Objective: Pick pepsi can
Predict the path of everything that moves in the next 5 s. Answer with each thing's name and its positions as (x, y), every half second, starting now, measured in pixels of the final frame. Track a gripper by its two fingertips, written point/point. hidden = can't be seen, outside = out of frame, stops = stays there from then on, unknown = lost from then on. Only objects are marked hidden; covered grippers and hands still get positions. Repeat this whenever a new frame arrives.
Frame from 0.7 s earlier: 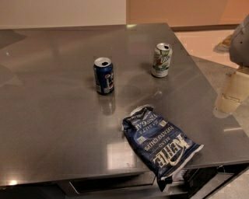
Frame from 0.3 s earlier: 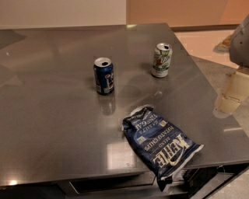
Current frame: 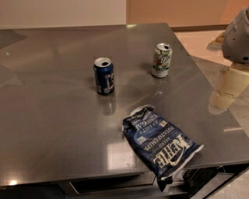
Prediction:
blue Pepsi can: (104, 76) (104, 76) (104, 76) (104, 76) (104, 76) (104, 76) (104, 76) (104, 74) (105, 70) (105, 58) (105, 45)
robot gripper with beige fingers: (215, 111)/(209, 47) (189, 102)/(186, 46) (165, 96)/(166, 45) (141, 93)/(147, 46) (118, 89)/(128, 47) (108, 88)/(118, 48) (103, 85)/(111, 57) (101, 79)/(107, 63) (102, 74)/(107, 58) (103, 62)/(108, 46) (104, 49)/(109, 34)

